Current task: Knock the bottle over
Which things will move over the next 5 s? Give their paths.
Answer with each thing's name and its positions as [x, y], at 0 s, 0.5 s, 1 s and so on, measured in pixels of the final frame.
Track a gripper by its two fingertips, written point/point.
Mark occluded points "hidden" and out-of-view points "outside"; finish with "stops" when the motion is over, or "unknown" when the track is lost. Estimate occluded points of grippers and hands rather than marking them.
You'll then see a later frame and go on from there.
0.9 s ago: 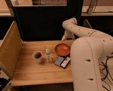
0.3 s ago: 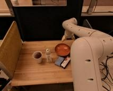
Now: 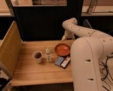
robot's right gripper: [63, 42]/[73, 40] [63, 42]/[73, 40] [65, 42]/[71, 41] [68, 41]/[69, 41] [73, 41]/[73, 41] [75, 47]/[76, 47] [73, 53]/[73, 53] [66, 58]/[67, 58] [65, 59]/[65, 59] [62, 61]/[63, 60] [56, 65]/[57, 65]

